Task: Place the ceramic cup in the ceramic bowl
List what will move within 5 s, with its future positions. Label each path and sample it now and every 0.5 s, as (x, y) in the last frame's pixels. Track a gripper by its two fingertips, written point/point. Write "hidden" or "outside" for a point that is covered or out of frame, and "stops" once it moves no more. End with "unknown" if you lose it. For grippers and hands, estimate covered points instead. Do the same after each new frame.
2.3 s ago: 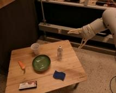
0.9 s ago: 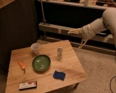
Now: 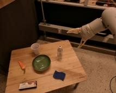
robot's right gripper: (76, 47)/(67, 33) (71, 47)/(60, 35) (63, 42)/(53, 32) (54, 42)/(43, 34) (48, 46)/(37, 40) (46, 47)/(35, 41) (46, 49)/(36, 43) (45, 49)/(35, 43) (44, 49)/(34, 44) (43, 50)/(33, 46) (43, 52)/(33, 48)

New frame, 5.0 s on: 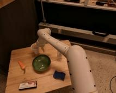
white translucent cup: (36, 48) (36, 49) (36, 49) (37, 46) (42, 43) (46, 48) (44, 55) (40, 59) (39, 58) (41, 59) (43, 61)
robot's right gripper: (43, 52)/(33, 48) (42, 52)/(35, 49) (39, 50)/(38, 50) (40, 47)/(39, 47) (47, 44)/(46, 44) (53, 49)/(52, 48) (49, 57)/(48, 56) (45, 61)/(44, 61) (44, 58)/(41, 57) (50, 61)/(40, 59) (51, 62)/(39, 58)

